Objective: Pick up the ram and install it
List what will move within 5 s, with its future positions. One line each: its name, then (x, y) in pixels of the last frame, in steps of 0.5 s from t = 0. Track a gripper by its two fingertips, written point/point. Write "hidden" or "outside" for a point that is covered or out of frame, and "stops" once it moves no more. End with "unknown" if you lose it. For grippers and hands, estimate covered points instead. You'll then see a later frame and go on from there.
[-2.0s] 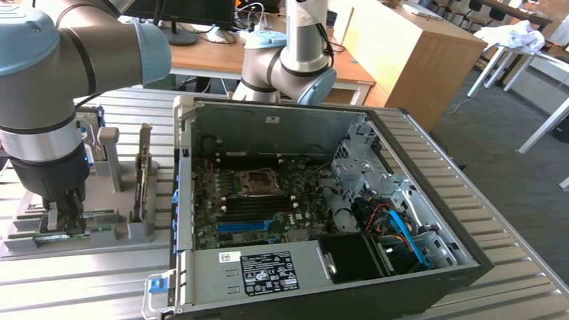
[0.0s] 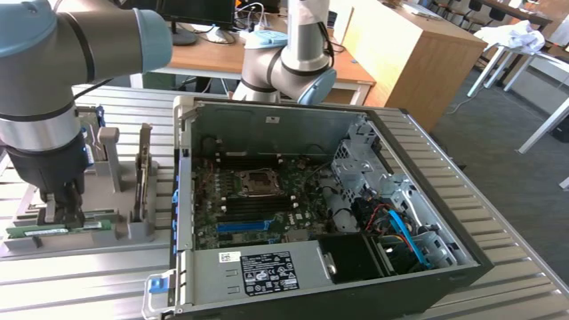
green RAM stick: (59, 228) (57, 225) (55, 221) (53, 217) (51, 211) (49, 204) (47, 198) (45, 191) (43, 184) (41, 177) (39, 170)
gripper: (76, 226)/(76, 227) (75, 222)/(75, 223) (74, 218)/(73, 219) (72, 213)/(72, 214) (71, 208)/(70, 209) (69, 202)/(69, 202) (67, 195)/(67, 196) (66, 188)/(65, 189) (64, 181)/(63, 182) (61, 174)/(61, 175) (59, 167)/(59, 168)

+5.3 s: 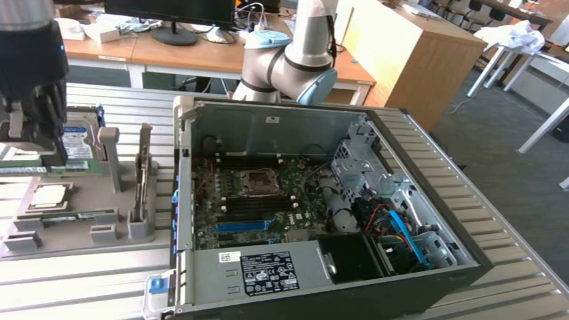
green RAM stick: (37, 166) (34, 160) (32, 154) (31, 149) (29, 144) (27, 140) (27, 138) (27, 138) (30, 138) (38, 138) (45, 138)
gripper: (58, 162)/(57, 163) (55, 155)/(55, 156) (53, 150)/(53, 151) (52, 144)/(51, 145) (50, 139)/(50, 140) (49, 135)/(49, 135) (49, 133)/(48, 134) (49, 133)/(48, 134) (52, 133)/(51, 134) (56, 133)/(56, 134) (64, 134)/(63, 135)

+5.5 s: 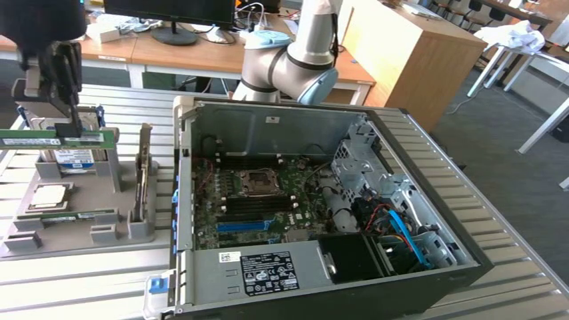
green RAM stick: (52, 139) (59, 139) (71, 140) (79, 140) (85, 140) (91, 140) (98, 140) (104, 140) (110, 141) (116, 141) (121, 141)
gripper: (71, 134)/(70, 135) (79, 134)/(79, 135) (94, 134)/(94, 135) (102, 135)/(102, 136) (109, 135)/(109, 136) (114, 135)/(113, 136) (118, 135)/(118, 136) (124, 135)/(124, 136) (131, 136)/(131, 136) (136, 136)/(136, 137) (142, 136)/(142, 137)

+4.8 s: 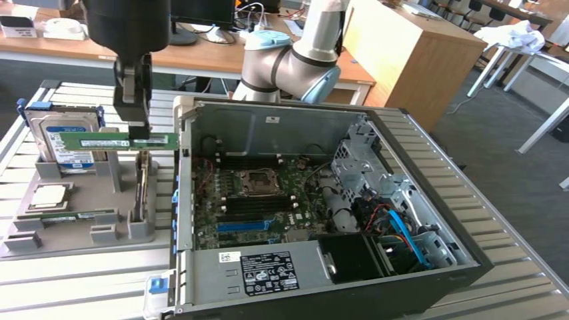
green RAM stick: (119, 141) (125, 141) (132, 141) (137, 141) (142, 141) (146, 142) (152, 142) (156, 142) (161, 142) (165, 142) (169, 142)
gripper: (140, 136)/(140, 137) (145, 136)/(145, 137) (151, 136)/(151, 137) (156, 136)/(156, 137) (162, 137)/(162, 137) (167, 137)/(167, 138) (172, 137)/(172, 138) (176, 137)/(176, 138) (180, 137)/(180, 138) (184, 137)/(184, 138) (187, 137)/(187, 138)

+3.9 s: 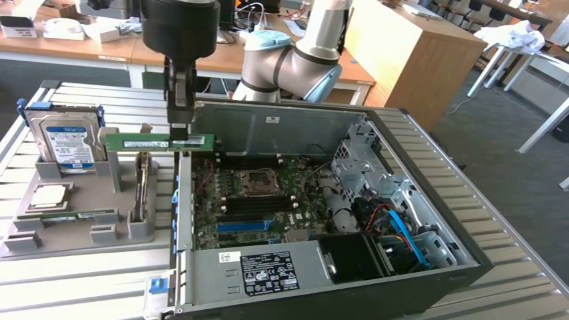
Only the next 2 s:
green RAM stick: (160, 142) (164, 142) (168, 142) (172, 142) (174, 142)
gripper: (179, 137)/(179, 138) (183, 137)/(183, 138) (187, 137)/(187, 138) (191, 137)/(191, 138) (195, 138)/(195, 138)

